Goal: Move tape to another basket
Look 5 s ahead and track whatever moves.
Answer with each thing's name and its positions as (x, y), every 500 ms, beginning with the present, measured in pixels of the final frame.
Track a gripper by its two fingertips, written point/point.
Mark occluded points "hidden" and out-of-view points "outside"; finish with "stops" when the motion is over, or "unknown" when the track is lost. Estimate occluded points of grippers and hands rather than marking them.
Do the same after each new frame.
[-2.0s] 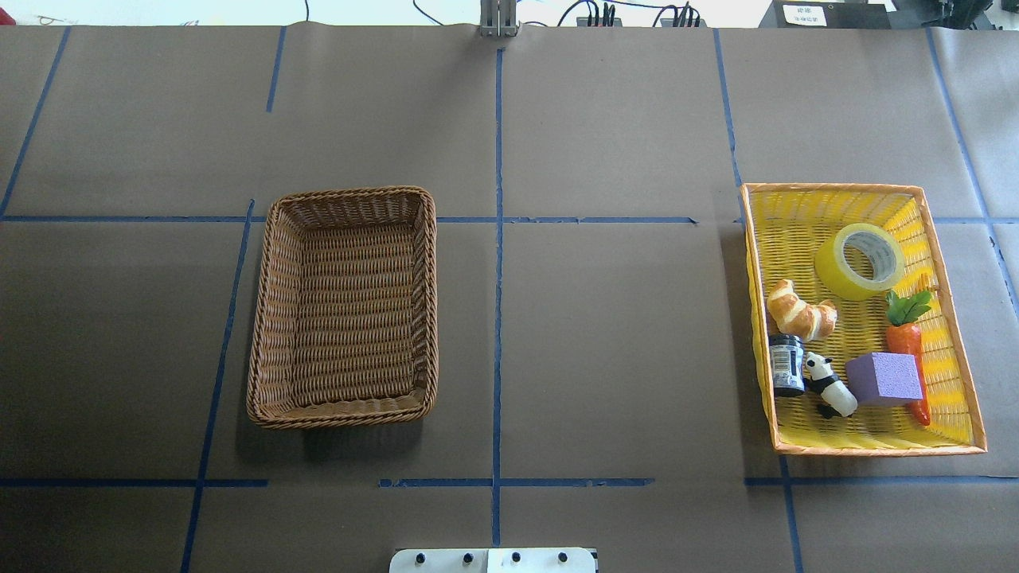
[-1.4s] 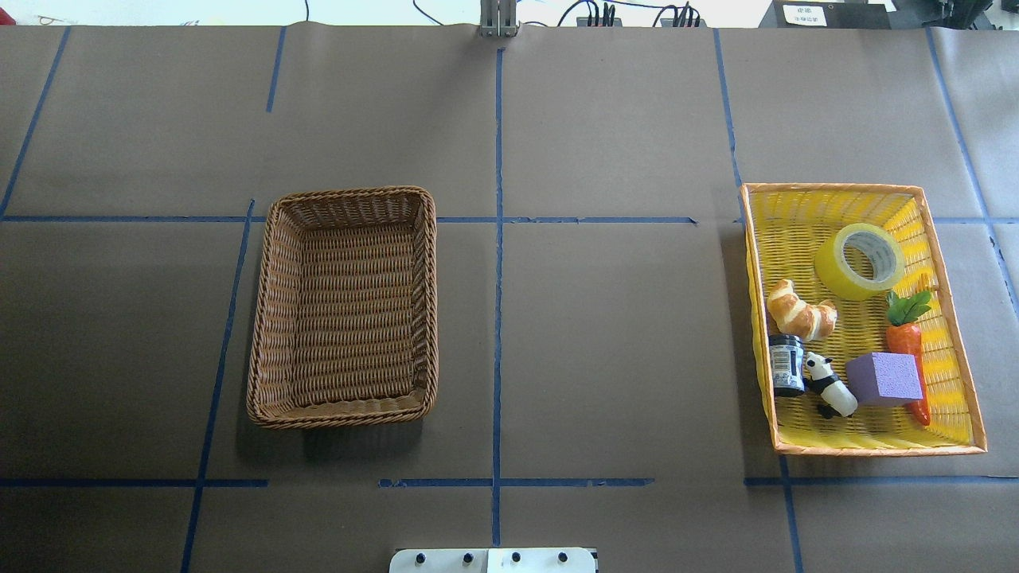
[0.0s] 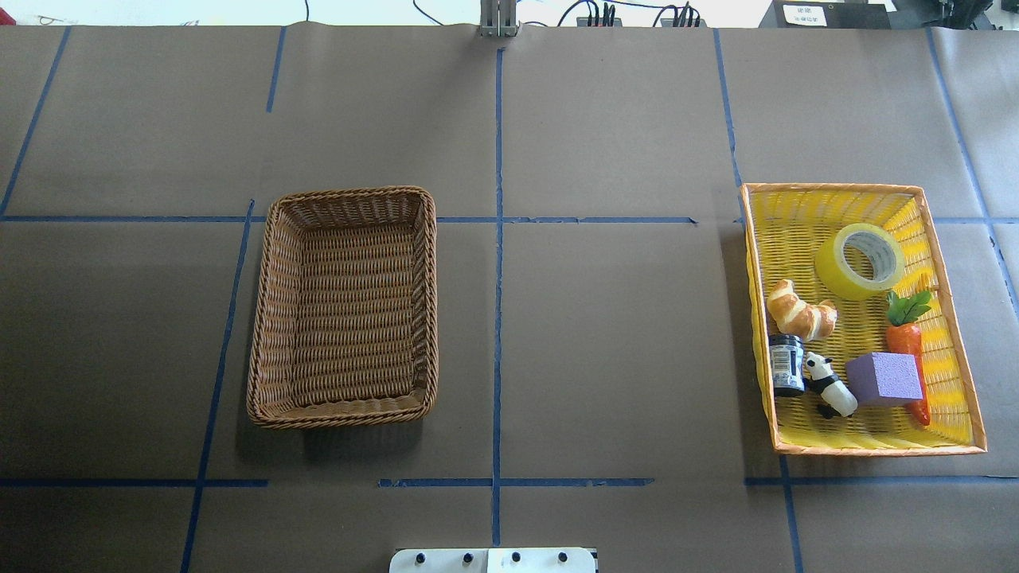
yellow tape roll: (858, 261) (858, 261) (858, 261) (858, 261) (858, 261) (858, 261) (858, 261) (857, 259) (854, 253) (850, 246) (813, 217)
robot's right gripper: outside (992, 182)/outside (902, 200)/(960, 200) (854, 226)/(908, 228) (858, 238)/(912, 240) (861, 260)/(916, 262) (851, 274)/(904, 274) (851, 274)/(895, 273) (864, 266)/(880, 266) (869, 252)/(880, 252) (833, 223)/(844, 225)

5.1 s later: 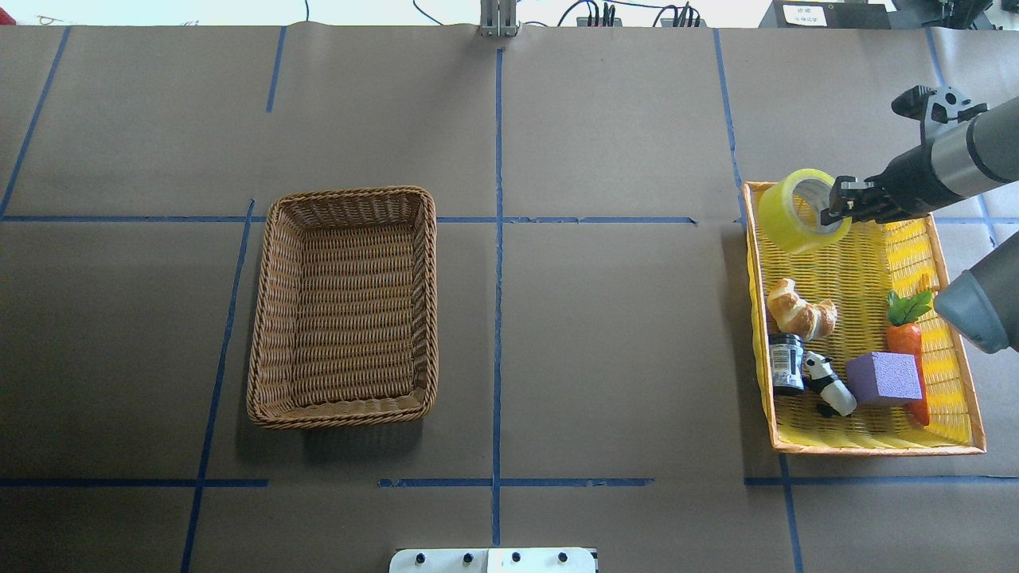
yellow tape roll: (806, 212) (667, 209) (567, 217) (524, 239) (490, 270) (475, 288) (460, 307) (448, 328) (436, 351) (424, 373) (419, 374)
robot's left gripper: outside outside outside (89, 256)/(127, 233) (237, 269)/(270, 231) (289, 266)/(298, 206) (313, 275)/(298, 189) (358, 313)/(343, 220) (399, 353)/(390, 261) (417, 364)/(410, 272) (423, 368)/(418, 281)
robot's right gripper: (817, 219)/(827, 222) (682, 226)/(693, 232) (583, 239)/(592, 248) (546, 266)/(555, 276) (503, 300)/(512, 310) (485, 311)/(493, 321) (474, 327)/(480, 338) (458, 366)/(464, 376) (446, 389)/(453, 398) (440, 393)/(447, 402) (437, 394)/(444, 403)

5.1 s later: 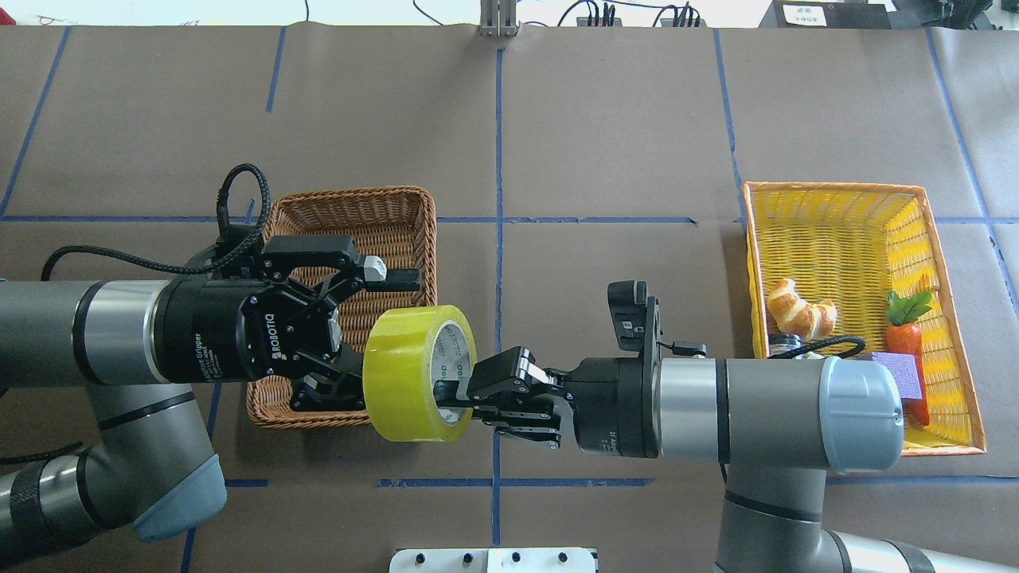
yellow tape roll: (419, 374) (414, 379) (398, 375) (369, 351) (367, 324) (353, 307) (341, 291) (333, 276) (333, 291) (338, 293) (342, 291)
robot's left gripper: (424, 368)/(419, 282) (434, 330)/(434, 327) (425, 330)/(425, 328) (390, 302)/(390, 300) (403, 293)/(403, 291) (410, 284)/(412, 283) (379, 281)/(381, 281) (375, 280)/(377, 280) (374, 300)/(375, 300) (369, 303)/(379, 305) (330, 303)/(392, 309)
robot's right gripper: (437, 393)/(444, 402) (433, 373)/(456, 404) (437, 359)/(469, 406) (448, 342)/(479, 389) (507, 298)/(542, 326) (578, 281)/(622, 296) (654, 245)/(711, 250) (760, 208)/(822, 201) (819, 190)/(882, 180) (826, 187)/(889, 178) (833, 191)/(896, 182)

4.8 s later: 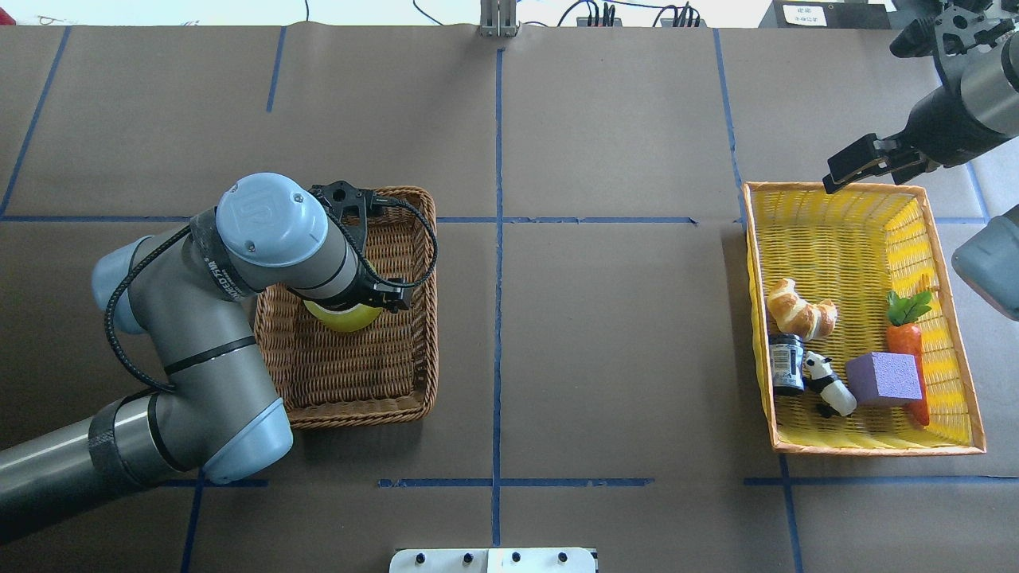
robot's left gripper: (351, 303)/(392, 307) (296, 289)/(364, 297) (165, 234)/(235, 242) (1, 206)/(67, 214) outside outside outside outside outside stops
robot's right gripper: (828, 188)/(891, 179) (863, 199)/(925, 186) (984, 213)/outside outside outside outside outside outside outside outside outside

